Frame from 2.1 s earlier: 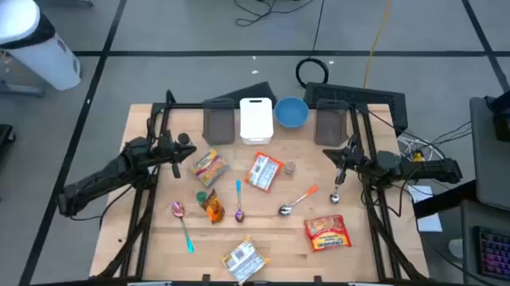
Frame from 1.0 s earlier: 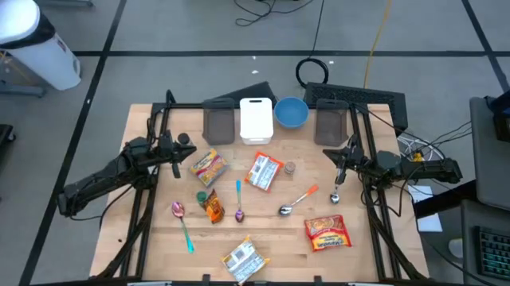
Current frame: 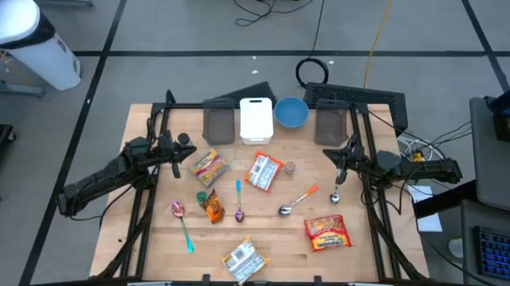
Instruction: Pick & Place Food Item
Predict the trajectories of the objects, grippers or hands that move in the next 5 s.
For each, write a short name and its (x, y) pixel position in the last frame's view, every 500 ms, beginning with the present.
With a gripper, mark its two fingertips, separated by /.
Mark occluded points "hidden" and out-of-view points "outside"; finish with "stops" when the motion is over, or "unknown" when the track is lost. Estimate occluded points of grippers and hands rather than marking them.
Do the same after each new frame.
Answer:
robot's left gripper: (197, 148)/(198, 150) (197, 148)/(198, 150) (197, 145)/(197, 147) (181, 128)/(180, 129) (173, 122)/(172, 122) (159, 104)/(161, 104) (150, 87)/(151, 88) (148, 95)/(159, 100) (164, 122)/(179, 130) (173, 140)/(183, 144) (176, 140)/(186, 143)
robot's right gripper: (323, 151)/(323, 151) (325, 148)/(325, 148) (325, 138)/(325, 138) (289, 132)/(290, 131) (264, 134)/(265, 132) (262, 124)/(263, 122) (262, 123)/(263, 121) (262, 124)/(263, 122) (261, 129)/(262, 127) stops

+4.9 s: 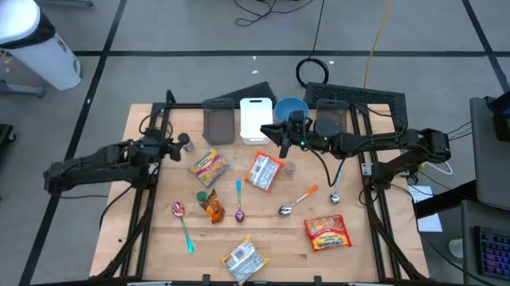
robot's left gripper: (175, 139)/(186, 142) (182, 145)/(193, 150) (184, 146)/(196, 151) (182, 149)/(194, 153) (182, 147)/(192, 150) (189, 149)/(191, 149) (193, 159)/(195, 160) (192, 170)/(193, 171) (187, 174)/(195, 177) (186, 164)/(200, 171) (179, 150)/(193, 154)

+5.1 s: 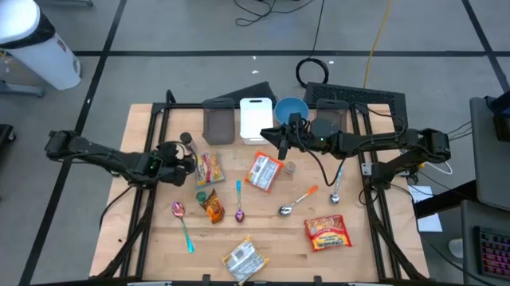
purple spice bottle with black cap: (188, 142) (188, 142) (188, 142) (188, 142) (189, 142) (190, 143) (193, 143) (201, 142) (210, 142) (221, 146) (233, 151)
yellow ramen packet: (209, 169) (209, 169) (209, 169) (209, 169) (209, 170) (209, 170) (210, 171) (214, 178) stops
robot's left gripper: (179, 151)/(193, 155) (182, 151)/(195, 155) (184, 149)/(198, 152) (182, 144)/(197, 145) (184, 144)/(197, 144) (189, 145)/(197, 145) (194, 148)/(202, 150) (207, 146)/(212, 151) (214, 147)/(216, 152) (230, 156)/(230, 162) (241, 156)/(240, 161)
robot's right gripper: (261, 133)/(262, 131) (261, 133)/(262, 131) (261, 133)/(262, 131) (261, 133)/(262, 131) (261, 133)/(262, 131) (261, 133)/(262, 131) (261, 133)/(262, 131) (262, 128)/(263, 126) (262, 128)/(262, 125) (247, 138)/(246, 132) (242, 142)/(241, 134)

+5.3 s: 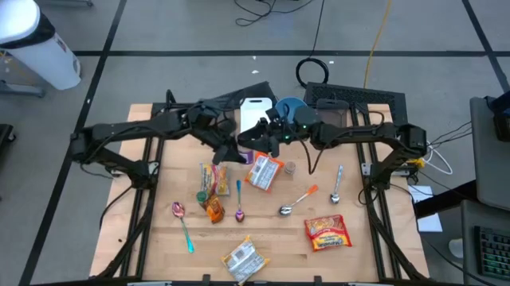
purple spice bottle with black cap: (240, 154) (241, 154) (242, 155) (243, 155) (243, 155) (244, 155) (247, 154) (250, 153) (257, 144) (284, 119) (310, 94)
robot's left gripper: (247, 156)/(247, 161) (250, 155)/(250, 160) (250, 155)/(250, 160) (250, 155)/(250, 160) (250, 155)/(249, 160) (250, 155)/(249, 161) (251, 153)/(251, 160) (253, 149)/(252, 159) (249, 145)/(247, 152) (239, 131)/(236, 137) (217, 102)/(217, 112)
robot's right gripper: (243, 145)/(240, 137) (243, 145)/(241, 137) (243, 143)/(240, 136) (243, 144)/(241, 137) (242, 144)/(241, 138) (242, 143)/(241, 138) (243, 143)/(241, 138) (243, 145)/(241, 140) (245, 139)/(244, 134) (261, 121)/(260, 116) (305, 83)/(311, 76)

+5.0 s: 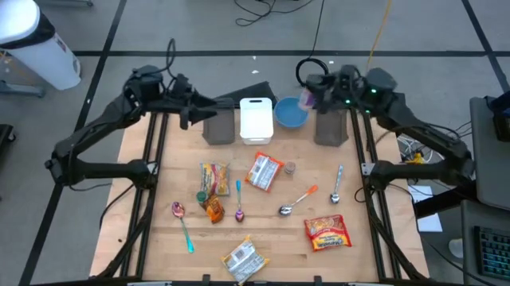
purple spice bottle with black cap: (310, 94) (322, 99) (334, 104) (336, 107) hidden (327, 110) (324, 110) stops
robot's right gripper: (305, 83)/(311, 76) (335, 79)/(346, 74) (335, 89)/(345, 87) (332, 100)/(342, 99) (326, 105)/(336, 104) (324, 103)/(333, 101) (320, 101)/(329, 99) (317, 99)/(326, 97) stops

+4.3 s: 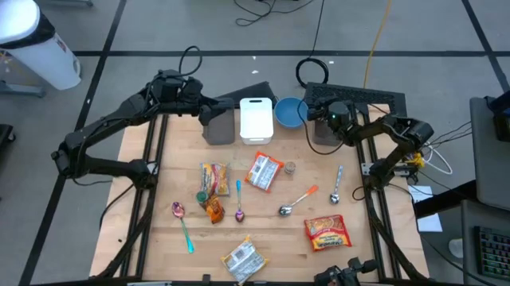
robot's left gripper: (219, 102)/(226, 109) (219, 102)/(226, 109) (219, 102)/(226, 109) (219, 102)/(226, 109) (219, 102)/(226, 110) (220, 99)/(227, 108) (216, 124)/(221, 135) (210, 144)/(215, 157) (200, 161)/(205, 173) (204, 154)/(211, 164) (193, 150)/(200, 158)
robot's right gripper: (317, 100)/(326, 98) (315, 101)/(324, 98) (314, 100)/(325, 98) (314, 98)/(326, 95) (317, 92)/(329, 87) (306, 94)/(317, 84) (285, 121)/(291, 107) (263, 155)/(267, 143) (255, 167)/(259, 156) (256, 171)/(259, 160) (257, 182)/(258, 170)

